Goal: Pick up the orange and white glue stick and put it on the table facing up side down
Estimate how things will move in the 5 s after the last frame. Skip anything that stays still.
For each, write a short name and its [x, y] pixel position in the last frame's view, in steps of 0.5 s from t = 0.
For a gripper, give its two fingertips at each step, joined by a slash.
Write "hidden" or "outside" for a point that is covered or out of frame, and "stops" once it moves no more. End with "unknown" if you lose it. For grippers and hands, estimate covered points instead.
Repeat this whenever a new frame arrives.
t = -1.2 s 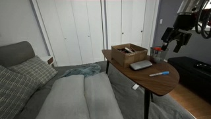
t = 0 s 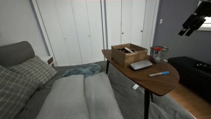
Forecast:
orange and white glue stick: [157, 55] [157, 55] [157, 55] [157, 55] [157, 55] [157, 55] [157, 55] [158, 54] [159, 53] [153, 47] [148, 42]
gripper: [187, 36]/[180, 36] [183, 32]/[178, 30] [176, 37]/[172, 37] [168, 39]/[164, 40] [162, 42]/[159, 45] [157, 47]/[155, 49] [159, 47]/[157, 49] [158, 50]/[157, 51] [160, 46]/[159, 47] [163, 31]/[163, 31] [149, 27]/[150, 28]

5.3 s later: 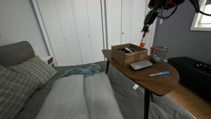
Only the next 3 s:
orange and white glue stick: [144, 38] [145, 46] [144, 54] [141, 62] [138, 66] [137, 68] [137, 67]
gripper: [144, 32]/[145, 32] [143, 37]/[145, 38] [142, 48]/[143, 49] [138, 55]/[138, 57] [137, 58]/[137, 60] [137, 57]/[137, 61] [145, 43]/[143, 47]

